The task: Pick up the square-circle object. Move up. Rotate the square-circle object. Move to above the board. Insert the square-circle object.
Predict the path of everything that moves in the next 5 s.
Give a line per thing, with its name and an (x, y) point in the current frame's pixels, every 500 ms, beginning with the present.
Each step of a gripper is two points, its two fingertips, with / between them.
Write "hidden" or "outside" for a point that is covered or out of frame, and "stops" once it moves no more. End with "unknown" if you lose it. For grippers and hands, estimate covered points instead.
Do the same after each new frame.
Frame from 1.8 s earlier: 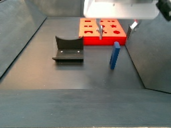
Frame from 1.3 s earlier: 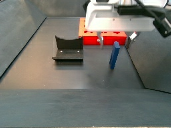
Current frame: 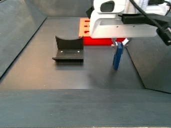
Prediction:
blue square-circle peg: (118, 56) (116, 44) (115, 33) (113, 20) (112, 11) (111, 17) (109, 30) (107, 42) (106, 44) stops
gripper: (113, 53)/(123, 52) (114, 50)/(125, 50) (114, 37)/(125, 37) (106, 14)/(117, 14) outside (106, 12)/(116, 12) (104, 28)/(113, 28) (102, 38)/(111, 38) (102, 41)/(110, 41) (97, 34)/(117, 34) (98, 26)/(119, 28)

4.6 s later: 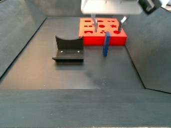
blue square-circle peg: (106, 44) (106, 44) (106, 44) (106, 44) (106, 44) (106, 44) (106, 44) (106, 44) (106, 34) (107, 17) (108, 4)
gripper: (97, 32)/(117, 32) (98, 26)/(119, 28) (99, 25)/(119, 30) (101, 24)/(117, 31) (103, 23)/(114, 32) (106, 23)/(111, 33) (106, 28)/(110, 38) (105, 38)/(108, 48) (105, 32)/(106, 36) (106, 15)/(108, 19) outside/(110, 1)

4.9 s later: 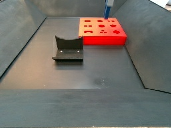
blue square-circle peg: (108, 6) (108, 0) hidden hidden hidden hidden hidden hidden (111, 5) (112, 9) (113, 11)
gripper: (108, 2)/(109, 5) outside outside outside outside outside outside outside (106, 4)/(113, 4) (109, 10)/(115, 9) (110, 12)/(116, 11)

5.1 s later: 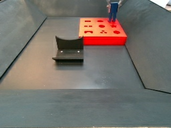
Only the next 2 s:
blue square-circle peg: (113, 11) (113, 11) (112, 11) (112, 13) (112, 16)
gripper: (110, 12)/(116, 11) (110, 12)/(116, 11) (108, 12)/(114, 11) (109, 12)/(115, 12) (108, 17)/(115, 16)

